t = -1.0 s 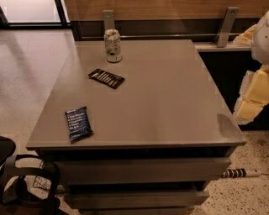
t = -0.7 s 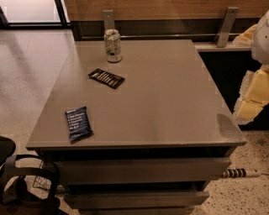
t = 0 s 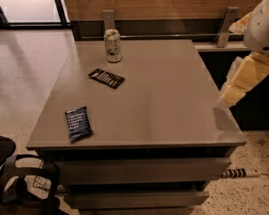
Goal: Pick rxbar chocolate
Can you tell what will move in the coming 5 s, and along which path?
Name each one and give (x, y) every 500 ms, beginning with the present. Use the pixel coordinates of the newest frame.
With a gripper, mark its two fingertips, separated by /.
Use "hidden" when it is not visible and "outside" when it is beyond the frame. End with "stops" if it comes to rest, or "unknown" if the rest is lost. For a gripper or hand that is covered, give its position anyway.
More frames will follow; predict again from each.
robot gripper: (221, 104)/(230, 29) (196, 96)/(217, 30) (180, 89)/(208, 29) (170, 83)/(201, 27) (161, 79)/(193, 26) (145, 77)/(175, 28) (127, 79)/(154, 37) (115, 82)/(139, 45) (104, 85)/(127, 52) (95, 91)/(117, 60) (95, 92)/(117, 62)

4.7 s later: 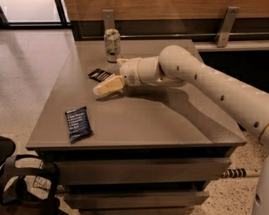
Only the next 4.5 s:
black chocolate RXBAR: (107, 79) (107, 79) (106, 79) (106, 78) (108, 75) (108, 75) (108, 75) (108, 75) (107, 75) (104, 66)
robot gripper: (95, 91)/(117, 60) (94, 92)/(116, 63) (94, 89)/(115, 64) (94, 84)/(112, 65) (99, 76)/(107, 66) (98, 76)/(107, 66) (98, 76)/(107, 66) (98, 76)/(107, 66) (98, 75)/(105, 66) (96, 68)/(102, 56)

